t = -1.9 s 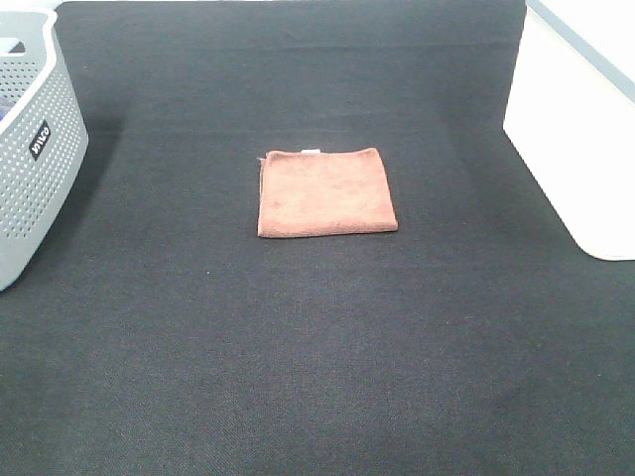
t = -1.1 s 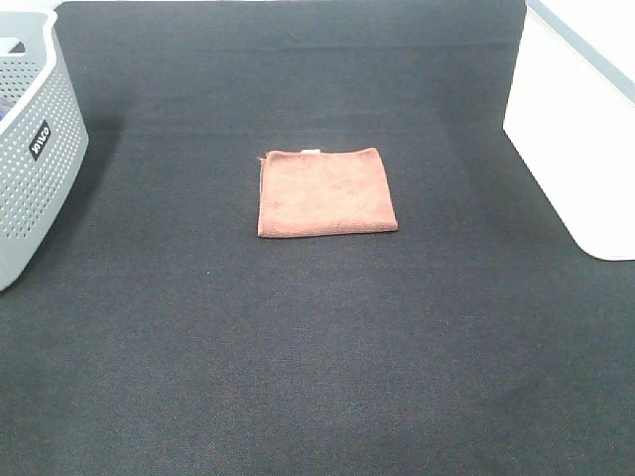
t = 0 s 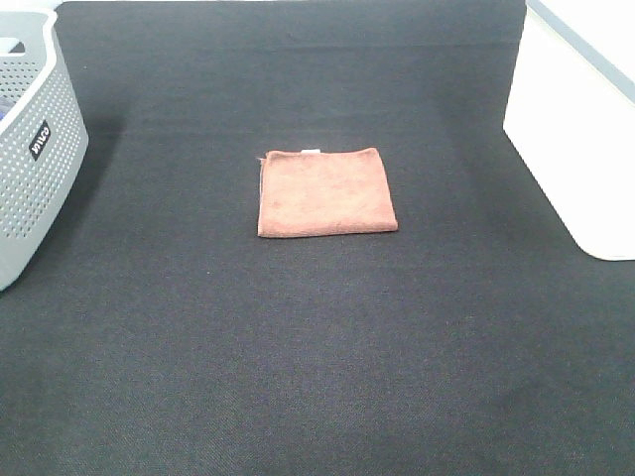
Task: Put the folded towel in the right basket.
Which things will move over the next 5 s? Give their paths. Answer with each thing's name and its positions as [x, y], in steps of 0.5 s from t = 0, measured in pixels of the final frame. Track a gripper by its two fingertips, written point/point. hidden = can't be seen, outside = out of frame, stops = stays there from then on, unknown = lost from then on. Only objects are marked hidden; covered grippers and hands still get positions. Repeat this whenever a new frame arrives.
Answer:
black robot gripper: outside outside outside outside outside outside outside [403, 96]/[464, 103] [383, 115]/[438, 123] [361, 146]/[409, 155] [360, 171]/[402, 180]

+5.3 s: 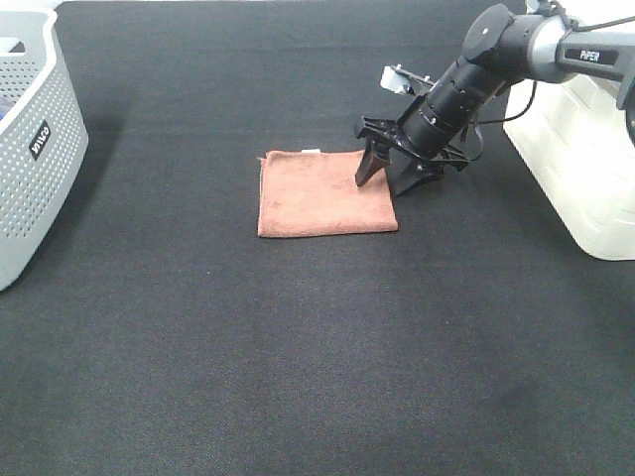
folded orange towel: [326, 193] [330, 181] [351, 142] [413, 58] [485, 2] [592, 21] [630, 58] hidden hidden hidden hidden
black robot gripper: [359, 184]/[398, 193] [360, 164]/[382, 162] [367, 103]/[378, 100] [395, 19]/[403, 17] outside outside outside outside outside outside outside

